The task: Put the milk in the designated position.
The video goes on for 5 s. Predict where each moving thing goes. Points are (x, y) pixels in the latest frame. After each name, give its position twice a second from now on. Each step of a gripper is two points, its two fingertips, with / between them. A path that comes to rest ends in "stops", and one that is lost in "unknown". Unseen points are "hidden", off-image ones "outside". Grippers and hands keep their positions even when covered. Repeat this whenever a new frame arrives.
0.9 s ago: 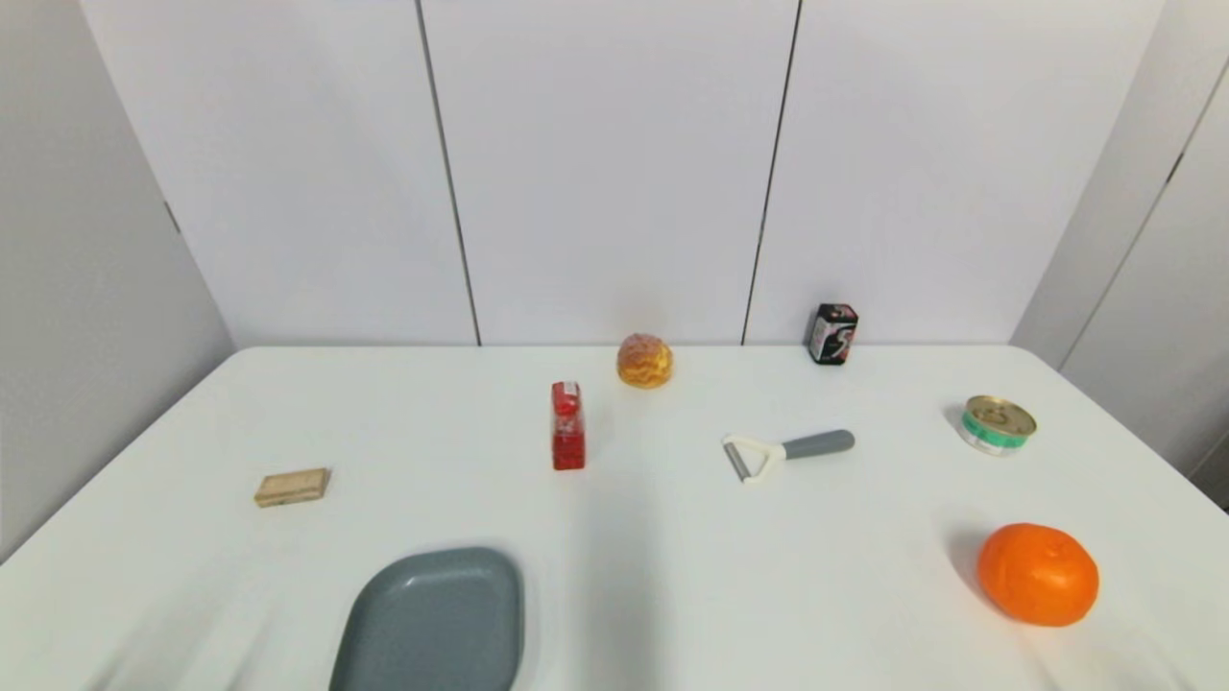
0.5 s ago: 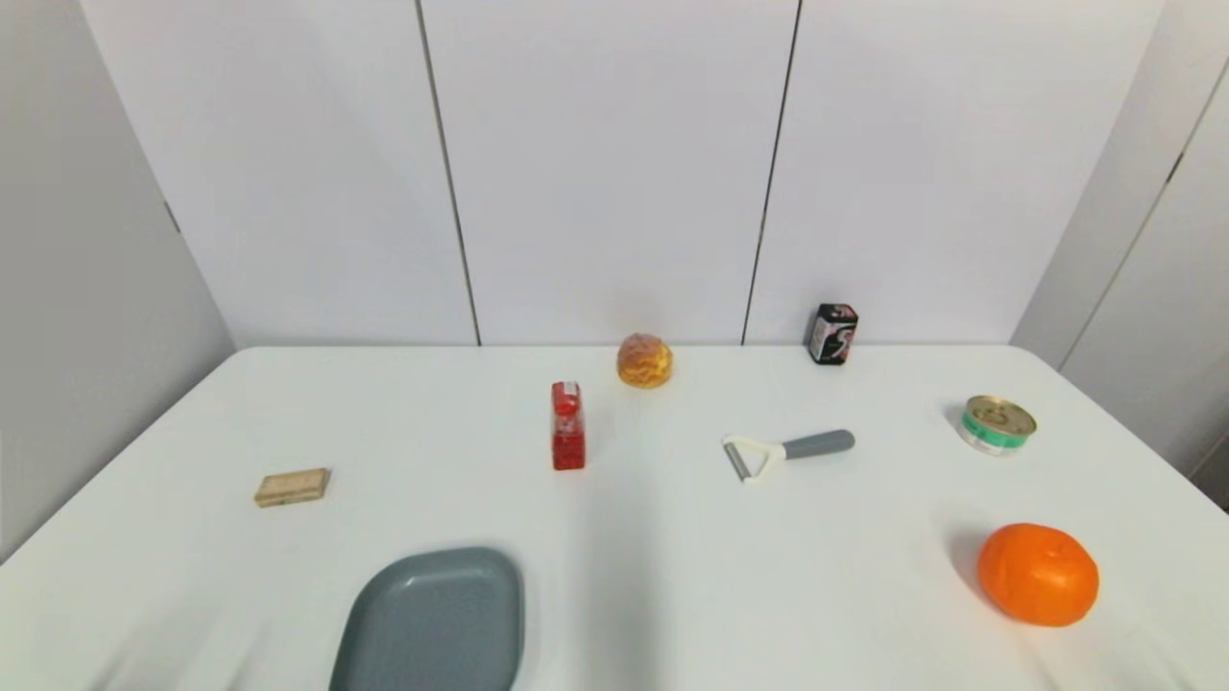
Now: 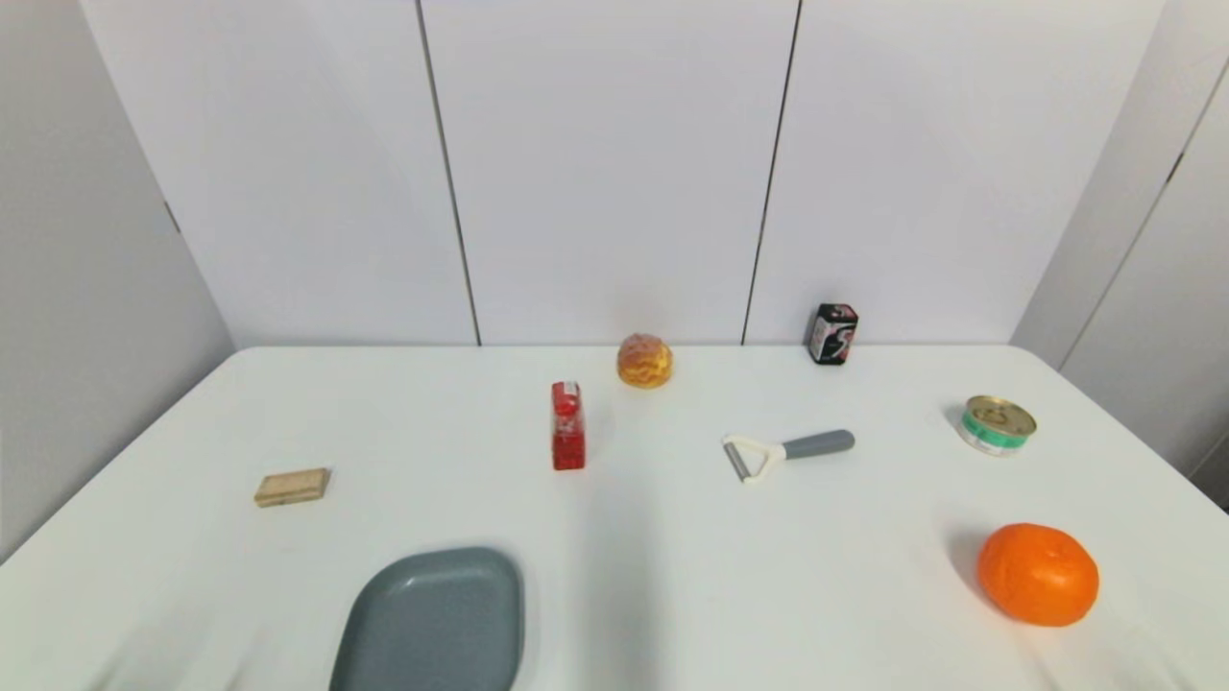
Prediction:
red milk carton: (568, 426) (568, 426) (568, 426) (568, 426) (568, 426) (568, 426) (568, 426) (568, 426) (568, 426) (565, 424) (532, 390)
robot's left gripper: outside outside outside/(128, 452) (357, 330)/(427, 405) (475, 396)/(520, 466) (520, 379)/(595, 411) (536, 397)/(618, 420) (547, 407)/(627, 422) (552, 421)/(623, 435) (568, 420)/(589, 424) (535, 380)/(555, 383)

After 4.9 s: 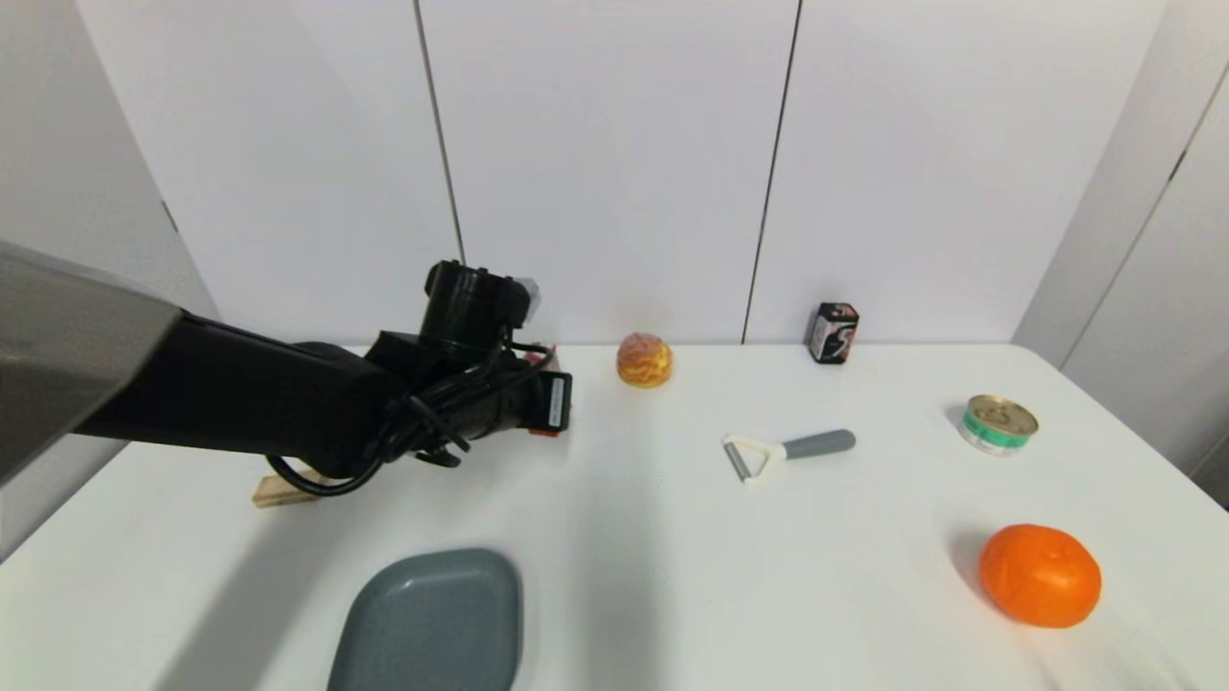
red milk carton: (543, 392) (459, 377) (430, 421) (404, 468) (420, 476) (435, 478) stops
robot's left gripper: (547, 386)/(567, 389) (453, 372)/(470, 380) (409, 445)/(412, 460) (421, 481)/(420, 498) (448, 474)/(448, 491) (457, 460)/(459, 499) (443, 446)/(451, 502) (383, 461)/(405, 526) (222, 506)/(294, 572) outside/(126, 641) outside

